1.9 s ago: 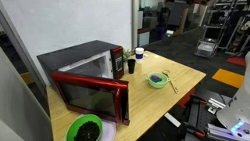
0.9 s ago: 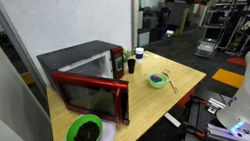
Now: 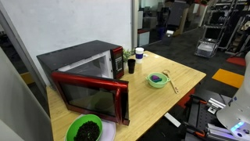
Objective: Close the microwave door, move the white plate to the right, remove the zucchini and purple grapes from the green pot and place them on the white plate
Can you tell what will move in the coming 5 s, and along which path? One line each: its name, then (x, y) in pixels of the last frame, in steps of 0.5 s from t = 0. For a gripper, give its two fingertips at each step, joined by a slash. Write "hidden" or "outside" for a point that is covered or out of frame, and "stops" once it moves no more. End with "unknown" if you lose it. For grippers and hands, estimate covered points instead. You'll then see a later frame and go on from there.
gripper: (162, 43)/(164, 44) (162, 43)/(164, 44) (162, 43)/(164, 44) (162, 43)/(164, 44) (155, 46)/(156, 47) (133, 61)/(130, 66) (107, 65)/(100, 70) (89, 80)/(77, 91) (79, 95)/(64, 114) (85, 105)/(73, 126) (93, 103)/(84, 124)

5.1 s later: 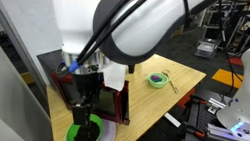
red microwave door: (93, 97) (93, 96) (93, 96) (94, 93) (95, 90) (94, 87) (93, 84) (92, 80) stops
gripper: (95, 103)/(87, 124) (101, 103)/(95, 123) (106, 101)/(102, 120) (110, 96)/(107, 115) (115, 88)/(114, 104) (114, 79)/(113, 94) (115, 73)/(114, 86) (115, 66)/(113, 78) (114, 65)/(112, 77) (112, 68)/(109, 80) (109, 65)/(104, 79)

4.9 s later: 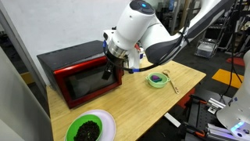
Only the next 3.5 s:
gripper: (107, 65)/(103, 78) (120, 68)/(113, 81) (127, 73)/(116, 83) (122, 77)/(109, 83) (118, 75)/(106, 81) (113, 73)/(101, 79) (111, 73)/(99, 79) (111, 72)/(99, 78)

